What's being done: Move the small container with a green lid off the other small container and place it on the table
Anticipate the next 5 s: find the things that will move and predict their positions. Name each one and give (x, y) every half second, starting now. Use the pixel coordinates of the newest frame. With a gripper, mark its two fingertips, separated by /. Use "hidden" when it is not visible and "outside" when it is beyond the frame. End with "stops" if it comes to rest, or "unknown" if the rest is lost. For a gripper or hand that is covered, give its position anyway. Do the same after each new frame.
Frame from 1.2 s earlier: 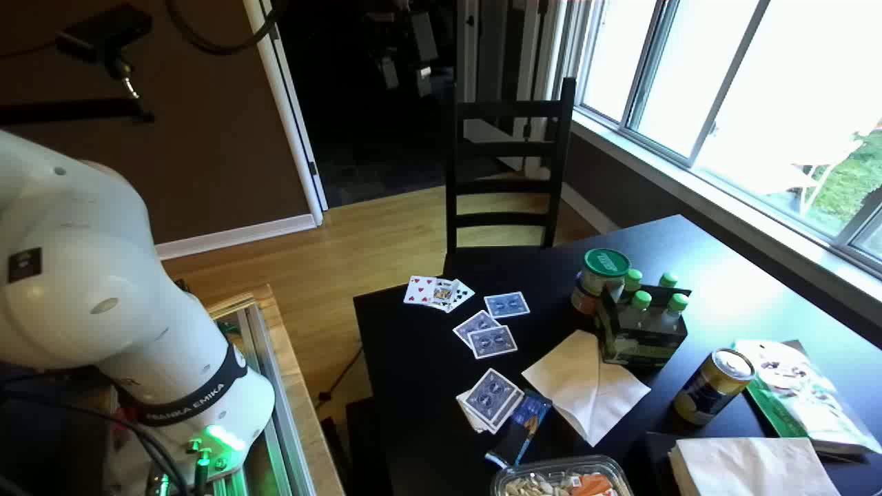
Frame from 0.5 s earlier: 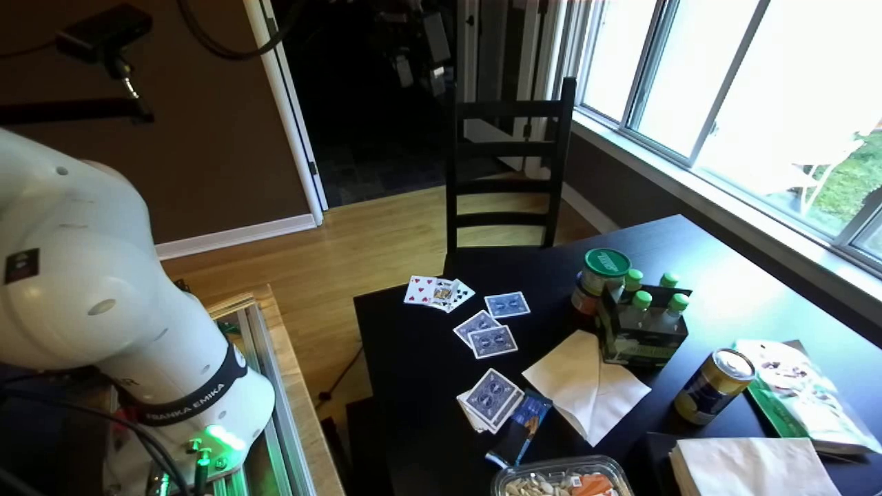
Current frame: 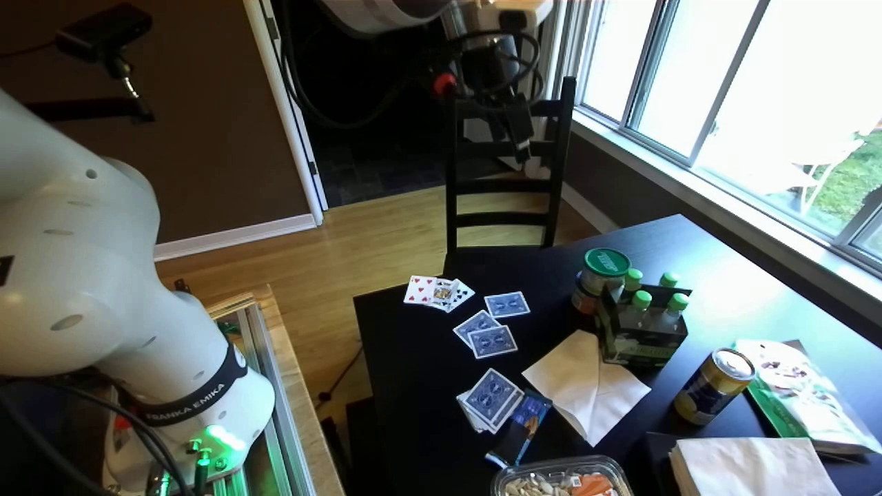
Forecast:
gripper: (525, 160)/(503, 141) (557, 224)/(540, 198) (584, 251)/(566, 222) (589, 255)/(570, 225) (604, 260)/(587, 230) (607, 277)/(589, 247) (607, 277)/(588, 248) (610, 276)/(591, 249) (614, 274)/(593, 247) (621, 272)/(599, 247) (623, 270)/(600, 246)

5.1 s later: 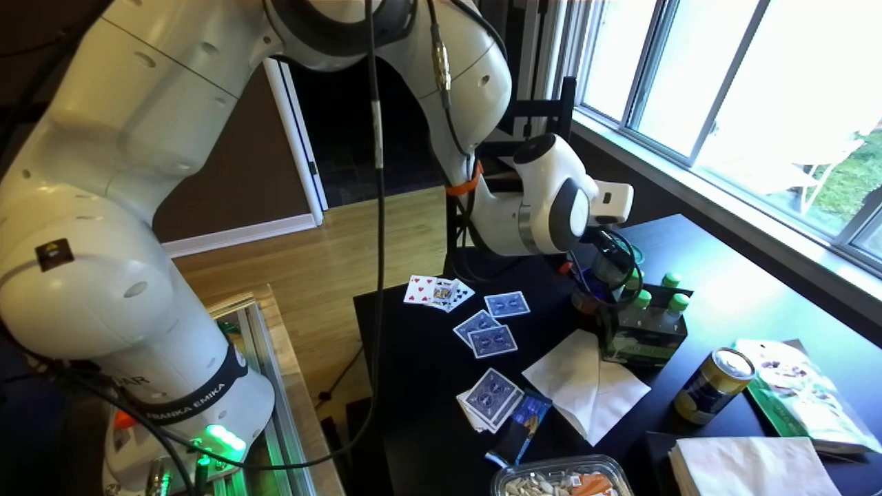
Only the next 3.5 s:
small container with green lid: (615, 265) (617, 241) (610, 251) (604, 267) stops
gripper: (623, 268)/(600, 244) (629, 241)/(604, 218) (624, 241)/(601, 217) (616, 250)/(593, 226) (625, 247)/(600, 223) (611, 229)/(590, 204) (570, 240)/(551, 215) (559, 243)/(541, 216)

